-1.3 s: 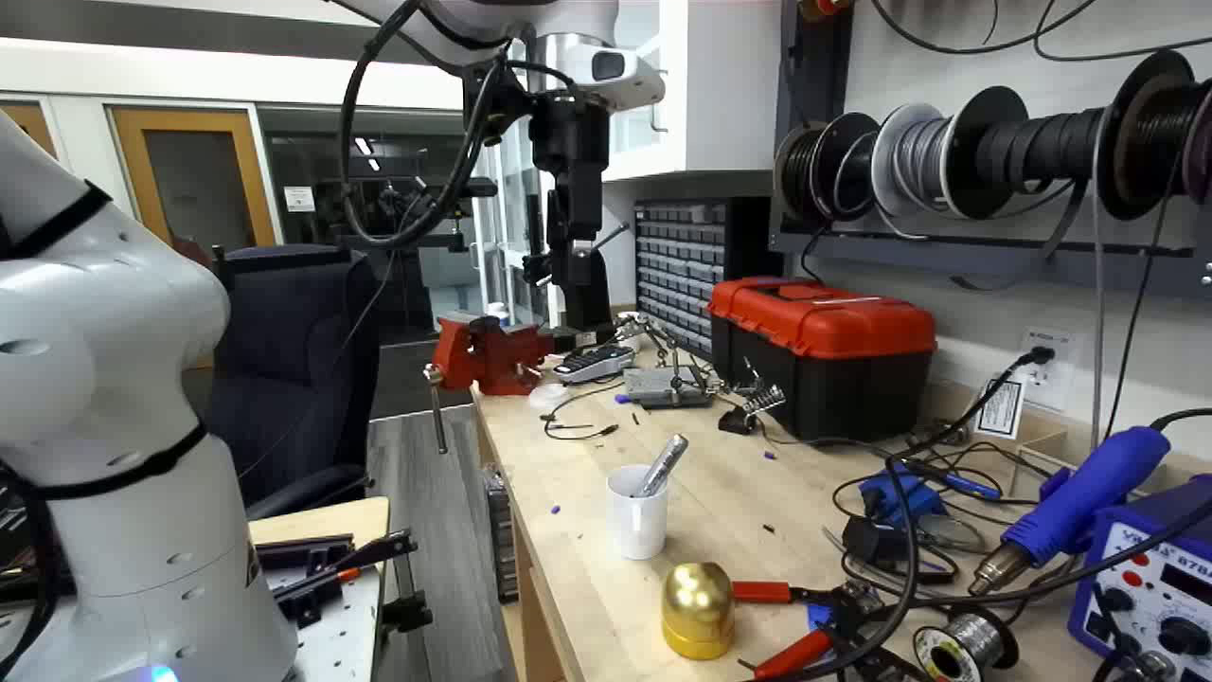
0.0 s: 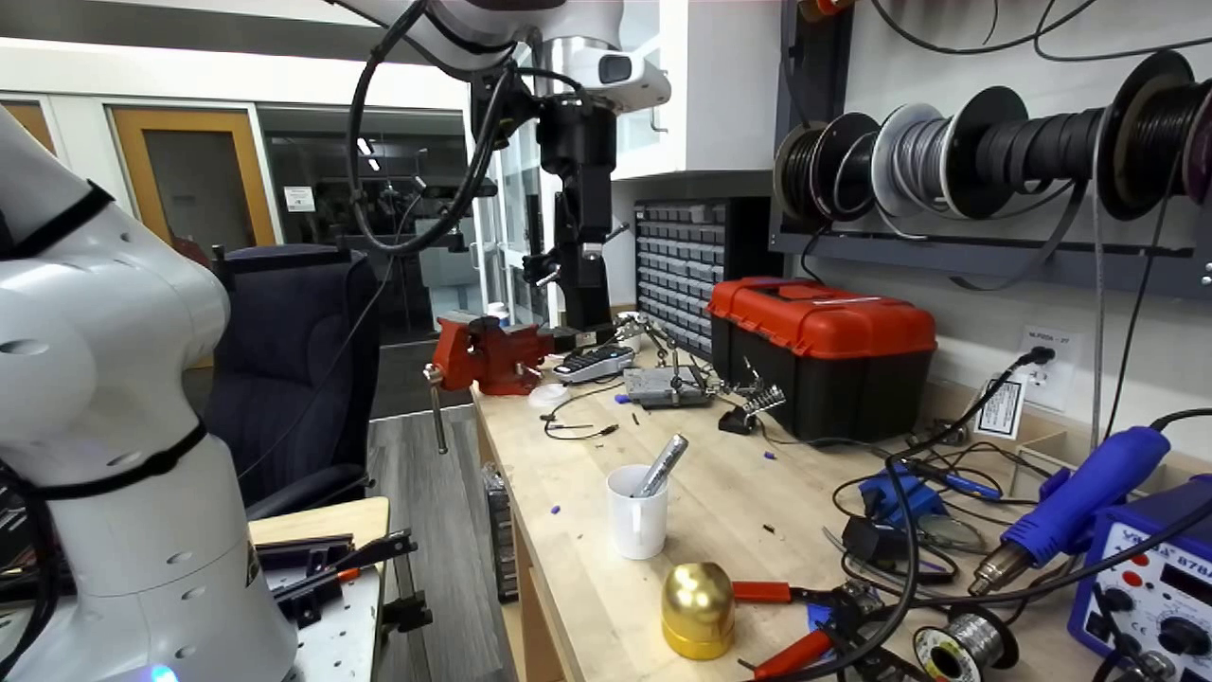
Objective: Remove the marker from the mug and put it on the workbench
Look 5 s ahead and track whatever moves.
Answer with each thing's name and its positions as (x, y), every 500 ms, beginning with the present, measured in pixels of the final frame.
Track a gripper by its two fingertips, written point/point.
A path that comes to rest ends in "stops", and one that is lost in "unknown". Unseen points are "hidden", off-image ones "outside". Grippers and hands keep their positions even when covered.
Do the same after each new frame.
gripper: (591, 286)/(573, 286) (627, 313)/(604, 309) (660, 343)/(633, 334) (682, 369)/(657, 359) (686, 396)/(662, 383) (688, 423)/(666, 404) (690, 451)/(669, 428) (688, 465)/(668, 439) (683, 472)/(667, 447) (676, 471)/(669, 460) (675, 470)/(672, 465)

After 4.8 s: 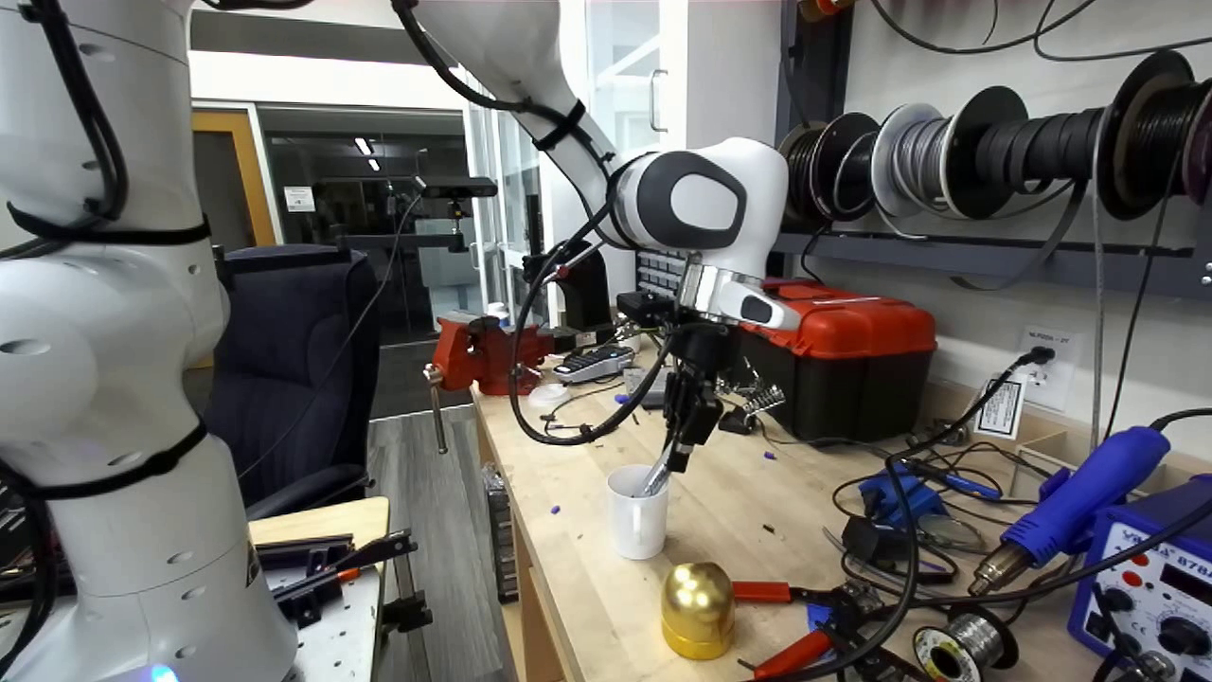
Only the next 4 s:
gray marker with black cap: (650, 487) (648, 478) (650, 434) (650, 390) (650, 346) (647, 326) (635, 358) (621, 399) (631, 451)
gripper: (675, 470)/(671, 464) (673, 463)/(670, 458) (679, 407)/(676, 403) (662, 297)/(658, 297) (664, 280)/(657, 280) (670, 308)/(664, 308) (657, 343)/(650, 342) (637, 383)/(631, 380) (644, 401)/(624, 390)

